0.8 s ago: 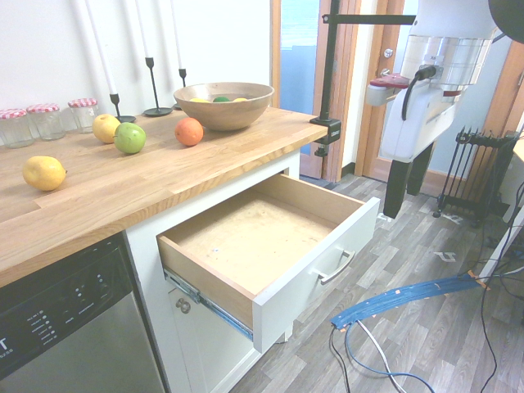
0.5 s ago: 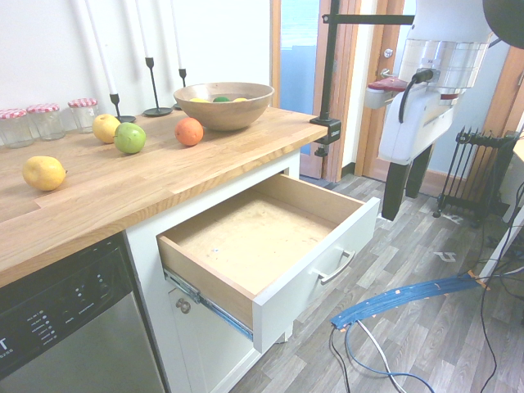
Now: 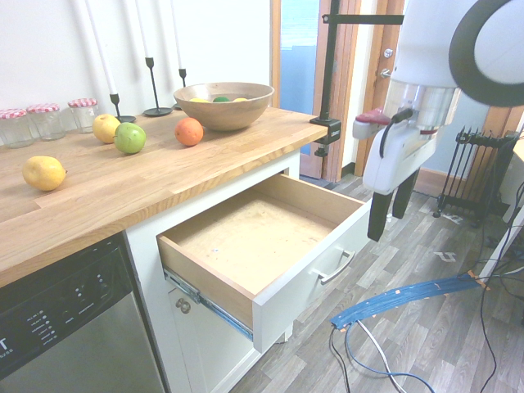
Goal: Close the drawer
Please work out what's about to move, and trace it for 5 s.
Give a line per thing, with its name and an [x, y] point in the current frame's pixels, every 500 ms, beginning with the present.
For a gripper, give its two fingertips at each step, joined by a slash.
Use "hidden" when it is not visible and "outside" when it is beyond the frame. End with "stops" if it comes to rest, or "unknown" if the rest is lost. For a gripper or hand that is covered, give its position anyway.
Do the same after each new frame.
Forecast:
white wooden drawer: [265, 250] [265, 250] [265, 250] [265, 250] [265, 250] [265, 250] [265, 250] [263, 248] [252, 242] [238, 235] [225, 228]
gripper: [394, 212]/[375, 231] [378, 244]/[362, 264] [371, 262]/[356, 283] [365, 274]/[351, 297] [361, 276]/[347, 298] [357, 278]/[348, 291] [352, 281]/[350, 283] [344, 276]/[344, 276] [326, 265]/[326, 265] [303, 254]/[303, 254] [279, 247]/[279, 247]

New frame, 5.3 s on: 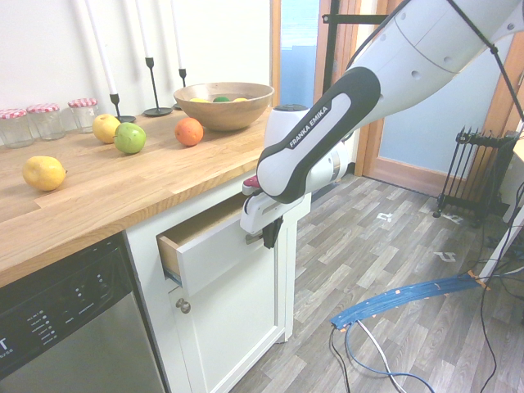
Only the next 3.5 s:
white wooden drawer: [218, 224] [211, 221] [208, 219] stops
gripper: [270, 242]/[270, 242] [263, 236]/[263, 236] [258, 237]/[258, 237] [256, 235]/[256, 235] [257, 238]/[257, 238] [289, 231]/[289, 231] [336, 234]/[336, 234] [345, 230]/[341, 233]

